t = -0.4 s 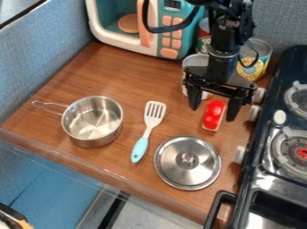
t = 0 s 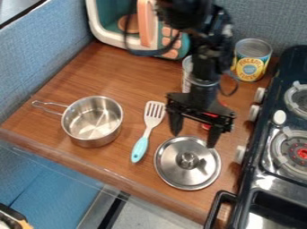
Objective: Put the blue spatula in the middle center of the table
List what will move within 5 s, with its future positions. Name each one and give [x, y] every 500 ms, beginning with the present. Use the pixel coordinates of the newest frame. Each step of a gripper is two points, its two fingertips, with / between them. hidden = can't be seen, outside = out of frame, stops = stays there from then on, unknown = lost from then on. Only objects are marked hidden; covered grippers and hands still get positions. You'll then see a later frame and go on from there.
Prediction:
white spatula with blue handle: [149, 131] [149, 131] [149, 131] [148, 131] [148, 131] [152, 128] [176, 112] [200, 96] [224, 80] [192, 81] [169, 79]
round steel lid: [188, 163] [188, 162] [188, 161] [184, 163] [177, 166] [172, 169] stops
red toy sushi: [214, 115] [214, 115] [214, 115] [214, 115] [214, 115] [214, 115] [213, 115] [213, 115] [212, 114] [197, 119] [189, 122]
can with white and green label: [200, 77] [200, 77] [200, 77] [200, 77] [200, 77] [200, 77] [200, 77] [200, 77] [200, 77] [170, 78] [146, 77]
black robot gripper: [175, 135]/[210, 148] [154, 142]/[188, 155] [133, 149]/[166, 161] [126, 152]/[155, 162] [129, 151]/[150, 158] [136, 147]/[151, 151] [161, 131]/[176, 135] [186, 116]/[201, 119] [212, 100]/[226, 103] [181, 101]/[196, 104] [159, 100]/[173, 102]

